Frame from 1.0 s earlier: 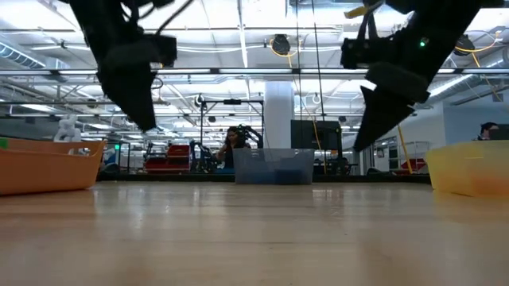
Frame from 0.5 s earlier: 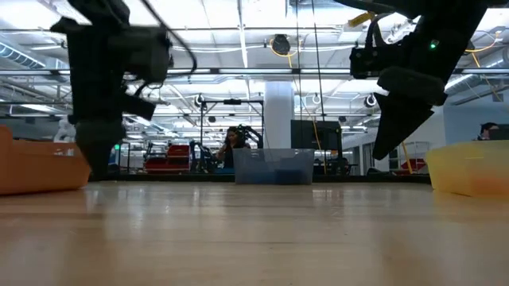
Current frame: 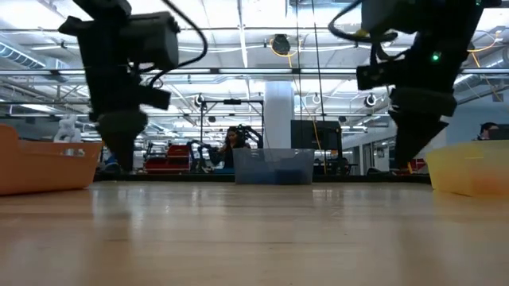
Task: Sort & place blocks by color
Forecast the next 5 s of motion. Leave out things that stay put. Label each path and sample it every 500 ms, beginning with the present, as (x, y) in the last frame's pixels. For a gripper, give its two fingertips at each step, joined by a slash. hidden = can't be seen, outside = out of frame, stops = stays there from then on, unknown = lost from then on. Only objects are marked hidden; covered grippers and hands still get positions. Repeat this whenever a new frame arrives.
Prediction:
robot's left gripper: (122, 166)/(126, 173) (164, 152)/(172, 153) (164, 151)/(170, 152) (199, 135)/(208, 131) (213, 124)/(223, 118) (241, 100)/(248, 89) (250, 49)/(250, 36) (178, 41)/(178, 41) (133, 80)/(133, 80) (118, 72)/(118, 72) (109, 64)/(109, 63)
robot's right gripper: (394, 165)/(397, 153) (453, 167)/(450, 147) (491, 168)/(479, 147) (395, 128)/(399, 118) (442, 170)/(446, 155) (379, 137)/(384, 133) (356, 49)/(353, 64) (392, 59)/(392, 59) (412, 68)/(412, 68) (417, 61)/(417, 61) (416, 63)/(416, 63)

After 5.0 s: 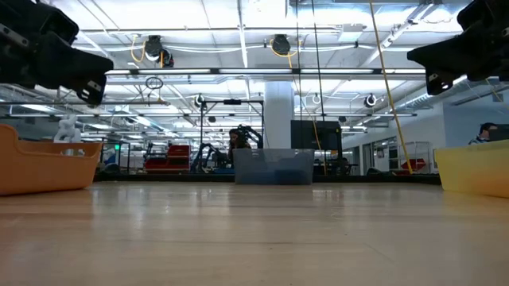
robot's left gripper: (109, 64)/(109, 63) (114, 70)/(113, 69) (116, 72)/(116, 72) stops
robot's right gripper: (416, 63)/(416, 63) (411, 64)/(411, 64) (410, 76)/(410, 76) stops

